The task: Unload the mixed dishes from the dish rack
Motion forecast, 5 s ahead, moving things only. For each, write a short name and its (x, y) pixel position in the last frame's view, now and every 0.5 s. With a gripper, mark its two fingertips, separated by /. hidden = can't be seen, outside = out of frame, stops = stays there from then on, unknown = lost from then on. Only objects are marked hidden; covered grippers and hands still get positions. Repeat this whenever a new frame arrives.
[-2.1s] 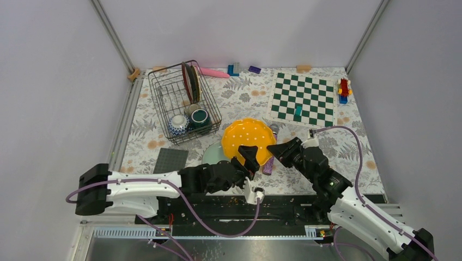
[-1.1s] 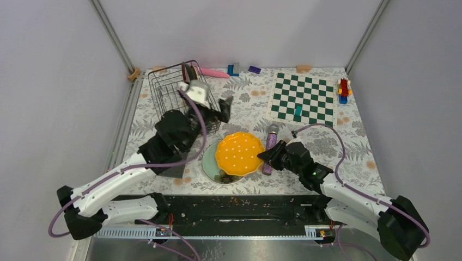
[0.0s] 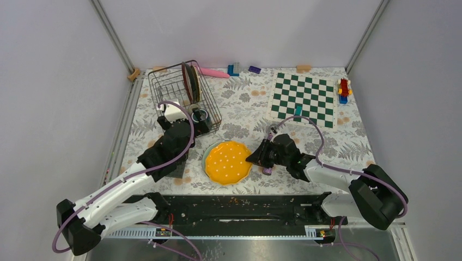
robot's left gripper: (181, 120)/(204, 115) (180, 122)/(203, 116) (179, 124)/(201, 118) (178, 124)/(201, 119) (177, 124)/(199, 118) (172, 116)/(193, 108) (168, 82)/(186, 72) (176, 78)/(192, 71) (180, 80)/(193, 75) (183, 80)/(192, 76) (181, 81)/(190, 77)
robot's right gripper: (246, 159)/(249, 160) (245, 158)/(248, 159) (240, 153)/(247, 157) (240, 153)/(250, 157) (238, 150)/(250, 154) (239, 147)/(254, 150) (261, 142)/(277, 144) (272, 141)/(289, 144) stops

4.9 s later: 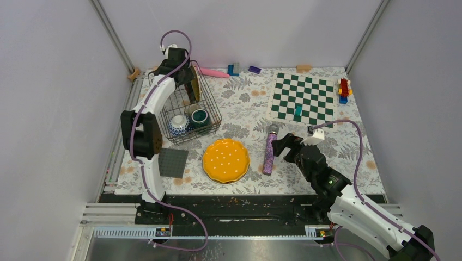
red-rimmed cream plate: (188, 83) (188, 83) (188, 83) (204, 80) (219, 77) (234, 80) (244, 110) (253, 126) (258, 129) (258, 134) (258, 136)
robot's left gripper: (181, 81)/(190, 78) (185, 81)/(189, 79) (185, 80)/(189, 79) (182, 74)/(186, 72) (173, 59)/(178, 57) (231, 99)/(234, 104) (239, 135)/(238, 138) (250, 135)/(250, 138) (256, 140)/(256, 143) (256, 140)/(256, 143) (257, 136)/(256, 150)
robot's right gripper: (273, 141)/(290, 145) (275, 140)/(292, 145) (276, 140)/(294, 144) (276, 140)/(294, 144) (278, 139)/(295, 144) (279, 145)/(296, 152) (282, 145)/(295, 157) (281, 136)/(290, 147) (272, 138)/(279, 146) (272, 137)/(273, 139) (271, 143)/(272, 145)

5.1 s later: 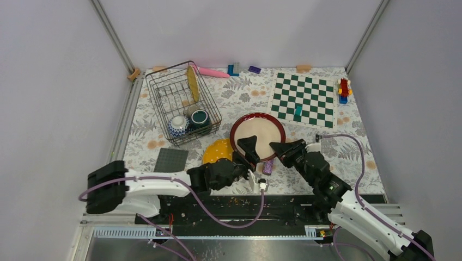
red-rimmed cream plate: (258, 137) (258, 143) (253, 150) (238, 158) (227, 160) stops
robot's left gripper: (257, 137)/(255, 154) (253, 138)/(254, 164) (201, 96)/(228, 102) (180, 121)/(204, 116) (177, 124)/(200, 119) (175, 125)/(198, 118) (174, 125)/(197, 119) (173, 125)/(196, 119) (174, 125)/(197, 119) (175, 126)/(198, 120) (170, 108)/(192, 100)
robot's right gripper: (271, 143)/(272, 145) (274, 146)/(275, 148) (266, 156)/(268, 158) (250, 160)/(253, 162) (239, 156)/(241, 158) (237, 157)/(240, 158) (235, 155)/(240, 158) (234, 153)/(244, 160) (237, 152)/(251, 157) (236, 153)/(251, 156) (243, 146)/(258, 149)

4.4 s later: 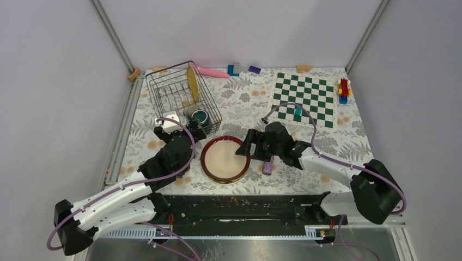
yellow woven plate: (193, 84) (193, 84) (193, 84) (193, 84) (193, 84) (192, 82) (189, 74) hidden (230, 102) (240, 123) (246, 129)
robot's left gripper: (175, 126)/(198, 120) (172, 112)/(193, 104) (175, 81)/(195, 73) (186, 76)/(199, 72) (192, 79)/(197, 78) (194, 78)/(196, 77) (188, 63)/(190, 63) (204, 62)/(206, 63) (234, 119)/(234, 122) (241, 133)/(241, 136) (246, 140)/(245, 143)
robot's right gripper: (236, 152)/(251, 156) (240, 147)/(256, 150) (269, 145)/(285, 149) (278, 143)/(295, 148) (278, 143)/(295, 148) (279, 143)/(296, 148) (279, 143)/(296, 148) (280, 144)/(296, 149) (276, 144)/(289, 151) (266, 132)/(272, 141) (259, 135)/(261, 138)

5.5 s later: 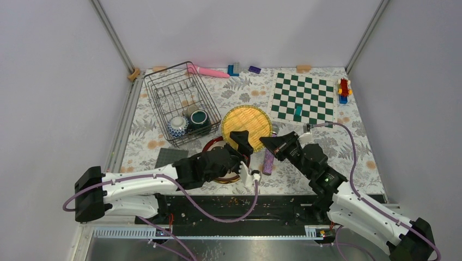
yellow woven plate: (247, 128) (249, 134) (243, 148) (229, 161) stops
robot's left gripper: (248, 132)/(244, 151) (250, 138)/(248, 163) (237, 93)/(257, 114) (192, 113)/(215, 111) (182, 119)/(204, 113) (178, 120)/(199, 113) (183, 119)/(204, 117) (187, 115)/(208, 114) (190, 114)/(210, 115) stops
robot's right gripper: (261, 138)/(261, 138) (264, 141)/(264, 141) (257, 154)/(257, 154) (244, 161)/(245, 161) (240, 159)/(241, 159) (240, 158)/(244, 160) (241, 155)/(252, 158) (249, 149)/(265, 152) (256, 150)/(272, 152) stops

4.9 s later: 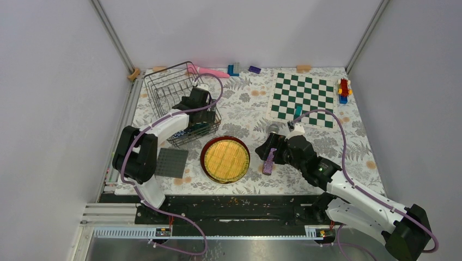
dark green mug: (199, 121) (198, 121) (197, 117) (197, 114) (196, 110) (207, 120) (215, 128) (217, 130) (218, 131) stops
robot's left gripper: (190, 116)/(210, 118) (191, 118)/(210, 120) (190, 118)/(208, 119) (187, 107)/(206, 106) (182, 105)/(201, 99) (210, 119)/(219, 113) (218, 123)/(218, 116) (221, 124)/(218, 118) (223, 125)/(218, 120) (225, 123)/(218, 118) (229, 125)/(222, 119)
robot's right gripper: (256, 149)/(273, 152) (256, 150)/(273, 152) (257, 149)/(274, 151) (259, 147)/(275, 150) (257, 145)/(272, 146) (243, 150)/(253, 143) (230, 159)/(237, 145) (219, 153)/(223, 139) (216, 148)/(219, 140) (217, 144)/(218, 142) (220, 146)/(221, 143)

